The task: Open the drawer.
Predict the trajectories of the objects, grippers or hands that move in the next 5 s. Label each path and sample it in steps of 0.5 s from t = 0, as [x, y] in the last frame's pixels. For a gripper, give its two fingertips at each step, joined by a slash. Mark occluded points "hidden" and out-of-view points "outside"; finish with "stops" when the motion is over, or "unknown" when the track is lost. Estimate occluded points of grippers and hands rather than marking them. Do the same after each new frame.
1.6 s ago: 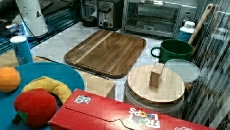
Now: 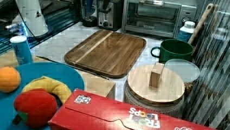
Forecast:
wooden drawer with black handle: [56, 91] [56, 91] [56, 91] [56, 91] [56, 91] [56, 91] [56, 91] [56, 91] [58, 89] [63, 83] [77, 69]
black robot gripper: [89, 13]/[105, 10] [79, 26]/[95, 20] [78, 37]/[93, 31] [78, 48]/[93, 42] [71, 56]/[86, 50] [63, 64]/[79, 59] [59, 71]/[75, 66] [60, 73]/[77, 68] [67, 70]/[84, 65] [77, 65]/[93, 60] [93, 53]/[106, 50]

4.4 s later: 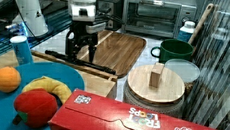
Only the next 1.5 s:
wooden drawer with black handle: [60, 86] [74, 72] [82, 63] [83, 62]
black robot gripper: [74, 67]/[91, 62] [90, 56]/[103, 52] [100, 48]/[111, 46] [101, 48]/[112, 45]

